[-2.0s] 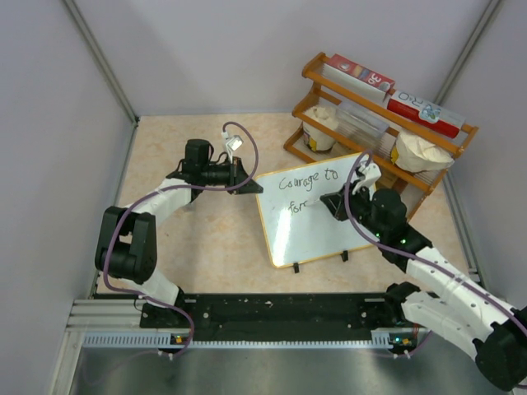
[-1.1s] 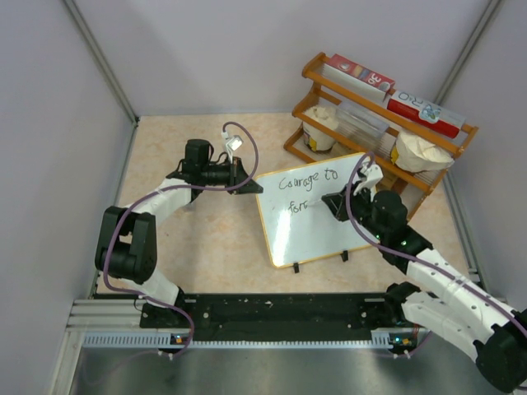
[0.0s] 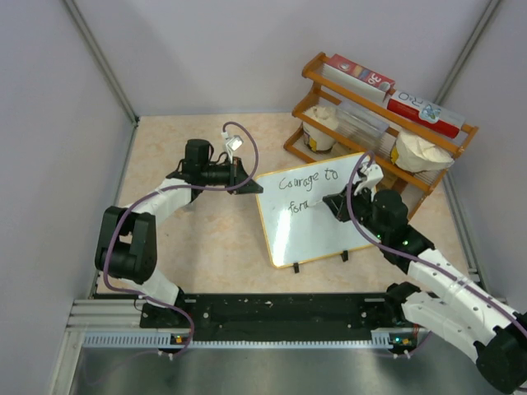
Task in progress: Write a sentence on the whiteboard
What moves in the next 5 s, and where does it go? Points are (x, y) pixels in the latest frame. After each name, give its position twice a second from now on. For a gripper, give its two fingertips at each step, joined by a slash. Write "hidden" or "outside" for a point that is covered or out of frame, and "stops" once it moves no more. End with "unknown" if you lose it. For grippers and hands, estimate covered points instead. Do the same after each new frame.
white marker pen: (321, 201) (319, 204) (318, 207) (319, 205) (322, 196) (325, 195) (325, 199) (325, 196) (325, 190) stops
robot's right gripper: (325, 196)/(327, 196) (325, 202)/(326, 201) (322, 205)/(323, 204) (321, 200)/(323, 199) (327, 192)/(328, 192) (329, 190)/(331, 190) (329, 194)/(331, 193) (329, 198)/(331, 198) (329, 185)/(331, 184) stops

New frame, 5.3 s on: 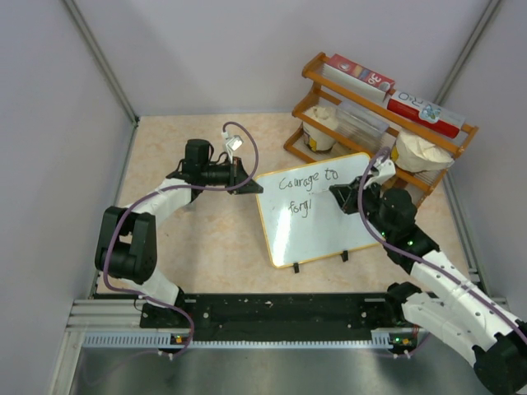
white marker pen: (328, 190) (329, 196) (329, 199) (329, 202) (330, 201) (330, 195) stops
robot's right gripper: (332, 186)/(334, 185) (332, 193)/(334, 193) (334, 196)/(335, 195) (333, 198)/(335, 197) (335, 197)/(337, 197) (335, 190)/(336, 190) (338, 190)/(340, 190) (335, 195)/(337, 194) (336, 194)/(338, 194) (340, 192)/(341, 192) (337, 190)/(339, 190)

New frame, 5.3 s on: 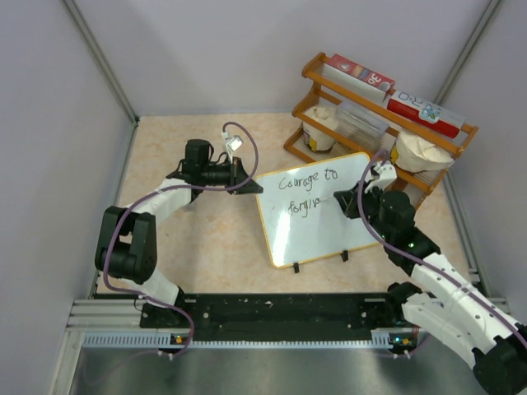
white marker pen: (333, 196) (334, 197) (335, 199) (337, 199) (340, 194) (341, 193) stops
robot's right gripper: (337, 192)/(339, 192) (338, 197)/(340, 196) (339, 196)/(341, 196) (340, 196)/(342, 196) (345, 188)/(346, 188) (345, 188)/(347, 188) (347, 194)/(348, 193) (346, 196)/(348, 196) (345, 189)/(347, 189) (348, 188)/(350, 188) (349, 193)/(351, 193)

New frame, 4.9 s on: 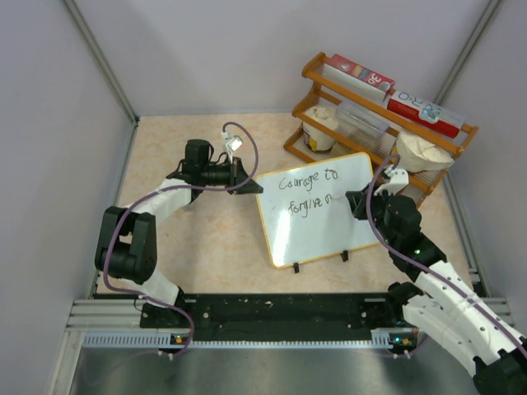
robot's right gripper: (349, 191)/(351, 191) (349, 195)/(351, 195) (352, 188)/(354, 188) (351, 188)/(353, 188) (351, 195)/(353, 195) (352, 195)/(354, 195) (353, 189)/(355, 190) (352, 189)/(354, 189) (351, 193)/(353, 193) (353, 191)/(355, 191) (358, 186)/(360, 186)

